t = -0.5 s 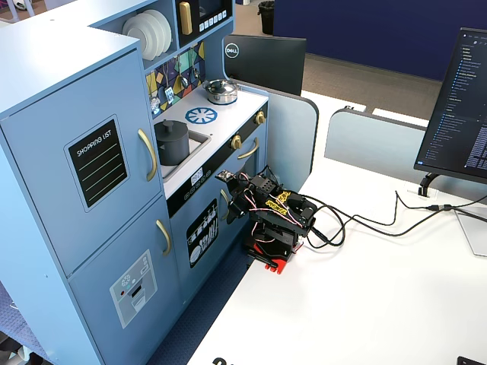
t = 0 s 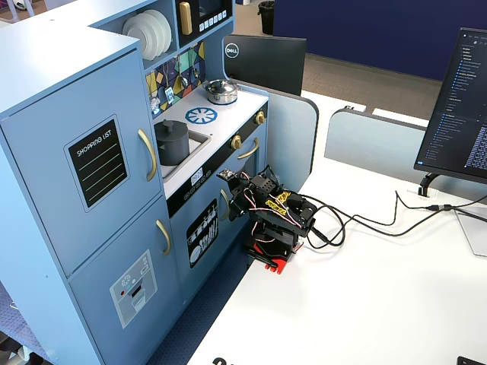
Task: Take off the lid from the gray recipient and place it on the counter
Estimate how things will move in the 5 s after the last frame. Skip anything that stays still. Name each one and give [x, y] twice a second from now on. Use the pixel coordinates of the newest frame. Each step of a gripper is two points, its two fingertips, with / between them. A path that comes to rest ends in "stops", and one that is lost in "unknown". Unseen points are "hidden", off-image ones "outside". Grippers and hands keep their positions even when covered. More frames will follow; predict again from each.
gray pot lid: [170, 130] [170, 130] [170, 130] [170, 130] [170, 130] [170, 130] [178, 119] [191, 116] [205, 121] [216, 125] [217, 125]
black robot gripper: [231, 221]/[229, 218] [208, 183]/[212, 178] [185, 144]/[195, 137] [173, 136]/[182, 127] [165, 135]/[169, 124] [160, 131]/[163, 124] [171, 118]/[174, 114] [186, 114]/[189, 111] [200, 120]/[203, 117] [210, 124]/[215, 121] [204, 122]/[215, 117]

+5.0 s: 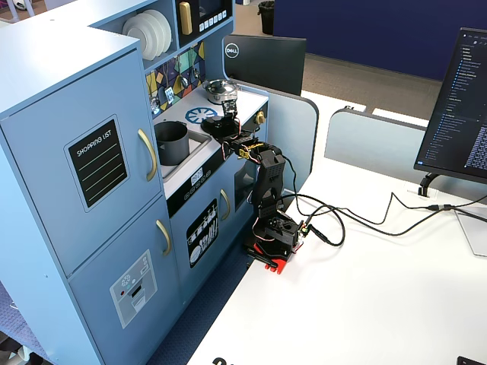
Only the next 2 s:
black robot gripper: [204, 122]/[215, 117] [212, 158]/[217, 153] [220, 194]/[220, 190] [230, 224]/[228, 221] [229, 224]/[228, 221]

